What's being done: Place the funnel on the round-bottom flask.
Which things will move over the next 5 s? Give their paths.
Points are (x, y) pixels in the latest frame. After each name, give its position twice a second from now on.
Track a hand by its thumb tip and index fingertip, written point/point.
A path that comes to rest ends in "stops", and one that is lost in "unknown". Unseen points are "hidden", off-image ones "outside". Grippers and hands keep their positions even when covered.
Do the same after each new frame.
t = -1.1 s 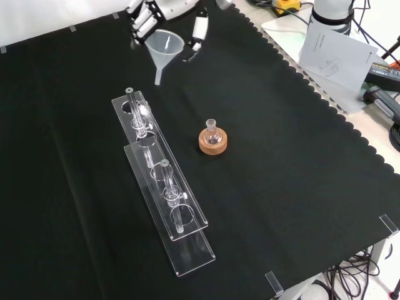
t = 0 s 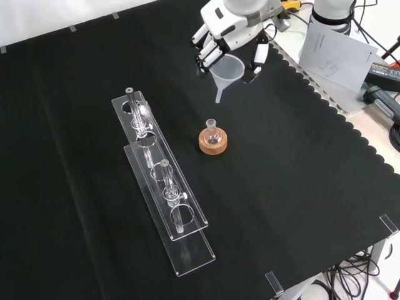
translucent plastic funnel: (226, 73) (226, 87) (221, 92) (218, 96) (215, 99) (214, 102) (214, 104) (215, 109) stops
white five-fingered robot hand: (246, 81)/(200, 73) (246, 94)/(201, 88) (241, 99)/(196, 96) (238, 102)/(193, 99) (235, 104)/(191, 102) (234, 107)/(190, 105) (234, 109)/(190, 107) (235, 114)/(191, 112) stops

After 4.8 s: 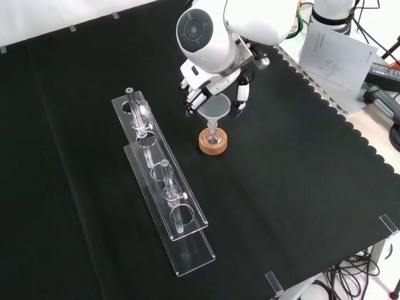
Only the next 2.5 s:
white five-fingered robot hand: (235, 115)/(189, 114) (235, 113)/(189, 112) (234, 114)/(187, 112) (235, 106)/(185, 103) (237, 99)/(183, 94) (239, 91)/(181, 84)

